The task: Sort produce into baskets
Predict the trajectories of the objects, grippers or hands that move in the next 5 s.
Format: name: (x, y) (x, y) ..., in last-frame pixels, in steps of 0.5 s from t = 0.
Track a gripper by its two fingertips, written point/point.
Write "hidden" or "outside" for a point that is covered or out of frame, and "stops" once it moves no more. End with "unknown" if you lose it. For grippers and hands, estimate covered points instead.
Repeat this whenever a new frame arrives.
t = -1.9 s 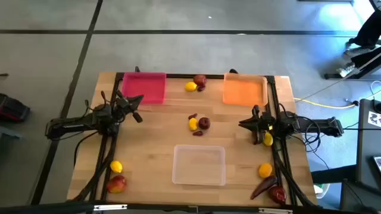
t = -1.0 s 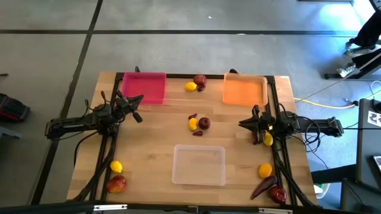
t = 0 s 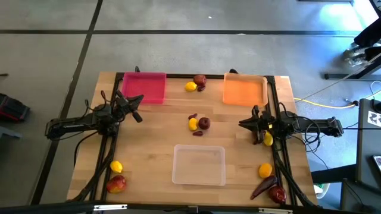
robot's left gripper: (144, 96)/(144, 96) (144, 97)/(144, 97) (145, 97)/(145, 97) (145, 97)/(145, 97) (145, 97)/(145, 97) (146, 98)/(146, 99) (146, 103)/(146, 103) (146, 103)/(146, 103) (148, 103)/(148, 103) (151, 105)/(152, 105) (151, 105)/(151, 105)
robot's right gripper: (239, 123)/(239, 122) (239, 123)/(239, 122) (239, 123)/(239, 122) (239, 123)/(239, 117) (234, 116)/(237, 107) (223, 118)/(227, 106) (212, 122)/(216, 110) (203, 124)/(206, 112) (203, 126)/(205, 115) stops

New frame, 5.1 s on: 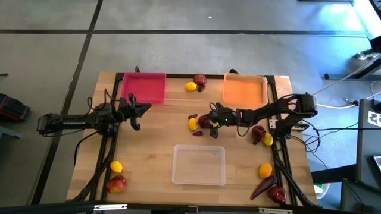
dark purple-red apple: (204, 122) (214, 104) (229, 82) stops
robot's left gripper: (151, 105)/(151, 105) (151, 105)/(151, 105) (151, 105)/(151, 105) (151, 105)/(151, 105) (151, 105)/(151, 105) (151, 105)/(151, 105) (152, 105)/(152, 105) (152, 105)/(152, 105) (152, 105)/(152, 105) (151, 104)/(152, 109) (159, 102)/(161, 111)
robot's right gripper: (202, 123)/(204, 117) (213, 103)/(216, 97) (228, 81)/(233, 77) (230, 78)/(236, 75) (229, 81)/(235, 79) (228, 81)/(236, 77) (221, 85)/(227, 77) (214, 93)/(220, 85) (209, 109)/(211, 99) (202, 121)/(204, 111) (202, 120)/(204, 110)

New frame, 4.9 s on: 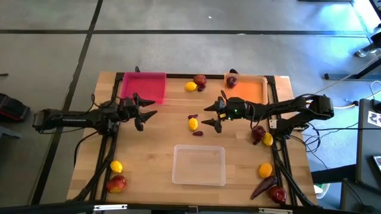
yellow lemon: (193, 124) (193, 124) (193, 124) (193, 124) (194, 121) (198, 122) stops
robot's left gripper: (156, 102)/(158, 111) (175, 104)/(177, 112) (188, 114)/(192, 122) (190, 119)/(195, 125) (190, 121)/(196, 127) (193, 121)/(196, 127) (195, 122)/(196, 126) (196, 118)/(198, 127) (200, 118)/(200, 127) stops
robot's right gripper: (202, 121)/(204, 110) (202, 121)/(204, 110) (205, 122)/(207, 112) (208, 123)/(211, 113) (208, 123)/(211, 113) (208, 122)/(211, 113) (207, 126)/(210, 116) (206, 127)/(209, 117) (204, 127)/(206, 118) (204, 126)/(205, 120) (201, 126)/(202, 122)

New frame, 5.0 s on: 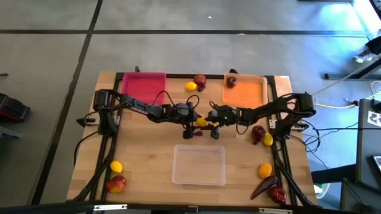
yellow lemon: (201, 122) (200, 124) (196, 124) hidden hidden hidden hidden hidden (146, 86) hidden (145, 84)
robot's left gripper: (202, 118)/(202, 128) (202, 122)/(201, 129) (198, 120)/(198, 127) (174, 95)/(177, 103) (151, 74)/(157, 79) (147, 78)/(153, 82) (148, 79)/(154, 83) (147, 78)/(154, 83) (154, 75)/(161, 82) (178, 95)/(180, 104) (190, 107)/(192, 116)
robot's right gripper: (201, 126)/(202, 122) (201, 128)/(201, 123) (205, 130)/(206, 121) (214, 124)/(218, 115) stops

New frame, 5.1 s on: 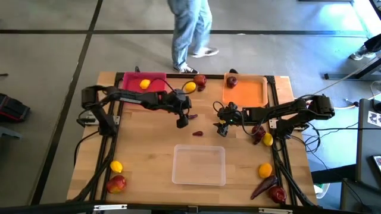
small purple eggplant: (193, 117) (193, 117) (193, 117) (193, 117) (191, 131) (188, 146) (186, 157) (185, 160) stops
robot's left gripper: (192, 108)/(193, 118) (192, 113)/(193, 122) (192, 115)/(192, 119) (192, 116)/(192, 119) (190, 132)/(190, 135) (186, 154)/(184, 156) (185, 155)/(184, 158) (186, 150)/(184, 156) (190, 126)/(190, 133) (185, 130)/(185, 137) (183, 132)/(183, 139)
robot's right gripper: (214, 123)/(218, 114) (214, 123)/(218, 114) (214, 123)/(218, 114) (214, 123)/(218, 114) (214, 123)/(218, 114) (214, 123)/(218, 114) (214, 124)/(218, 115) (214, 124)/(218, 115) (214, 124)/(218, 115) (228, 121)/(232, 112) (247, 126)/(254, 118)

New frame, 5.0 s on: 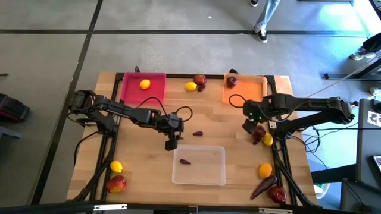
dark red apple: (258, 132) (258, 132) (258, 132) (258, 132) (258, 132) (258, 132) (257, 130) (256, 129) (248, 118) hidden hidden
robot's right gripper: (247, 126)/(254, 118) (253, 130)/(263, 120) (252, 129)/(261, 121) (253, 132)/(262, 123) (257, 136)/(266, 127) (258, 137)/(266, 127) (254, 138)/(260, 129) (255, 133)/(259, 126) (244, 115)/(249, 108) (237, 99)/(242, 93) (234, 89)/(239, 84)

